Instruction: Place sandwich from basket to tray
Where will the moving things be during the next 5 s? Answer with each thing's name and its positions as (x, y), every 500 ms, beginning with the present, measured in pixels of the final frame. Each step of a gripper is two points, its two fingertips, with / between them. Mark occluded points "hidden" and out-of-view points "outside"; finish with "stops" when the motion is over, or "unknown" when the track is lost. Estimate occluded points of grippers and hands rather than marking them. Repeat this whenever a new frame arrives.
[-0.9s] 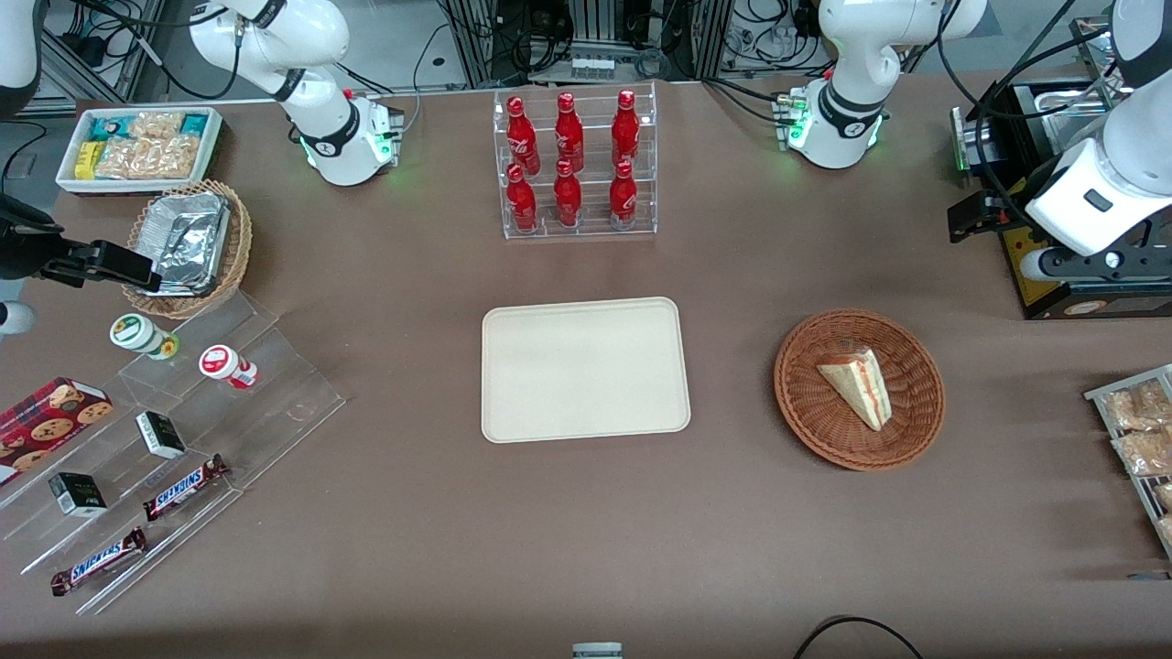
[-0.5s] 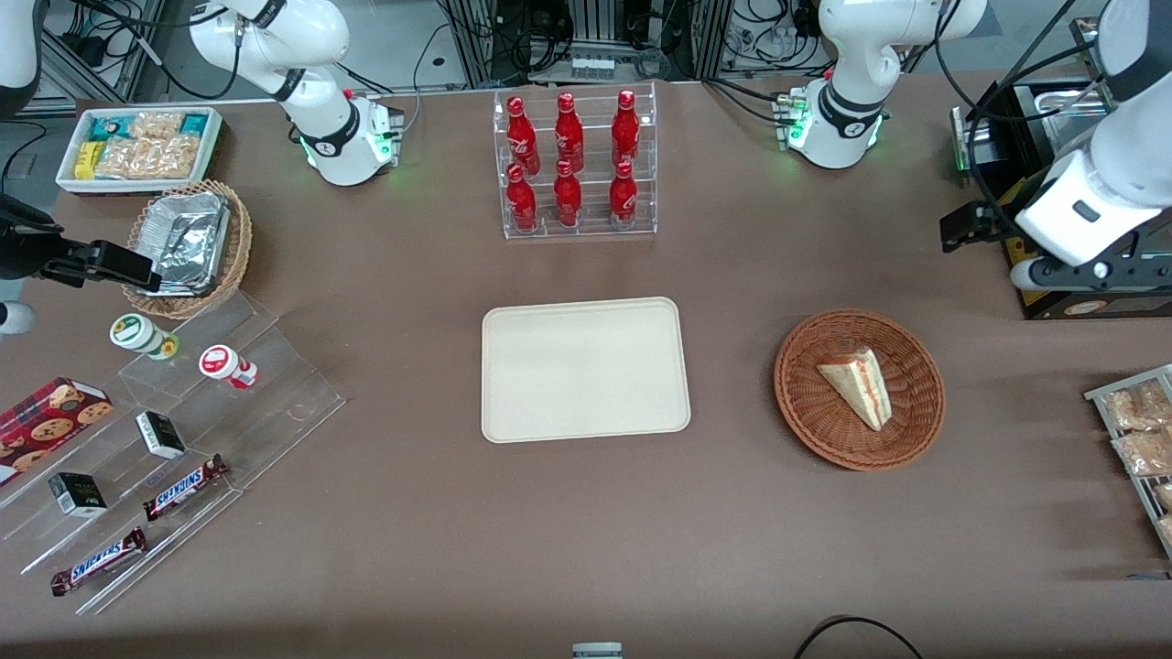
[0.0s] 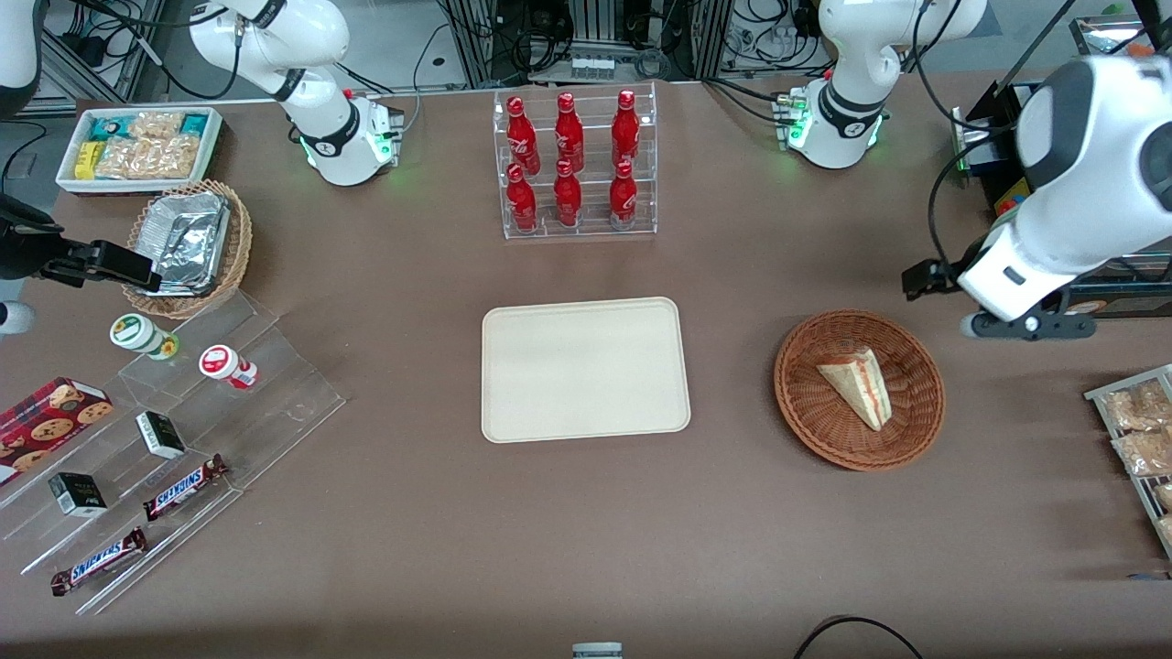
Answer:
triangular sandwich: (859, 386) (859, 386) (859, 386) (859, 386) (859, 386) (859, 386) (851, 387) (812, 387) (722, 383) (633, 373) (592, 367)
gripper: (912, 294)/(978, 294) (881, 337)/(938, 336) (871, 354)/(921, 342) (850, 376)/(892, 351) (844, 380)/(885, 355) (841, 382)/(871, 363) (852, 378)/(865, 370) (813, 367)/(822, 364) (715, 355)/(724, 353) (623, 348)/(632, 347) (581, 343)/(589, 341)

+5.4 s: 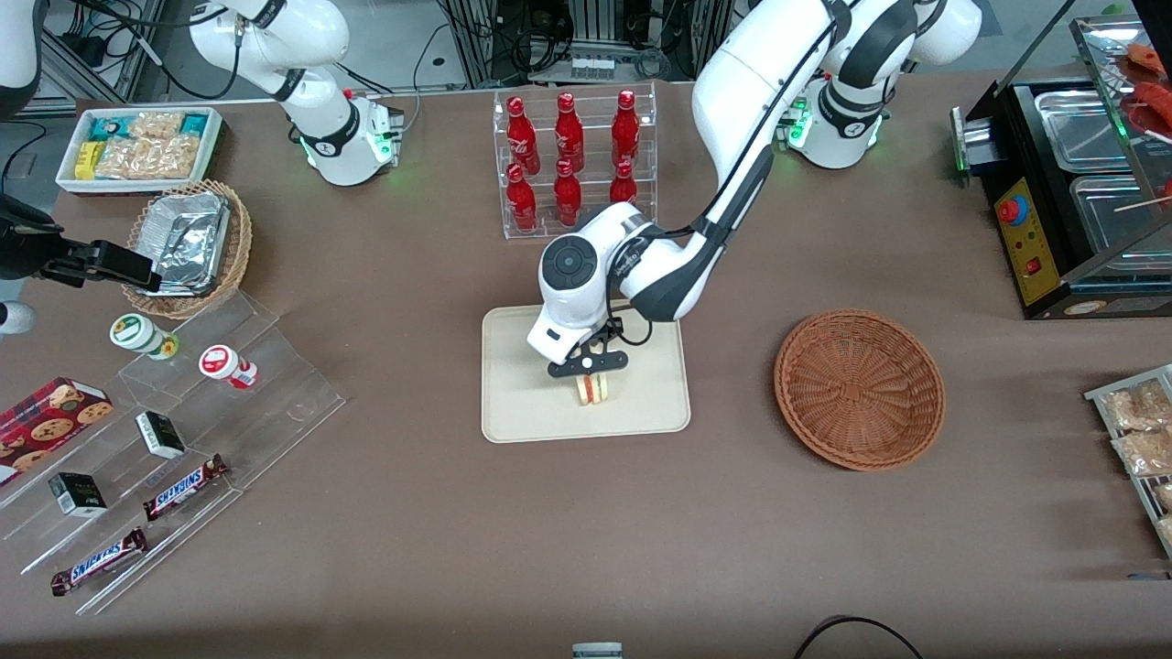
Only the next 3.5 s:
gripper: (582, 347)/(591, 346) (578, 351)/(586, 349) (561, 354)/(600, 345) (561, 345)/(613, 338) (637, 357)/(695, 351) (743, 352)/(805, 356) (842, 304)/(910, 315) (876, 268)/(947, 279)

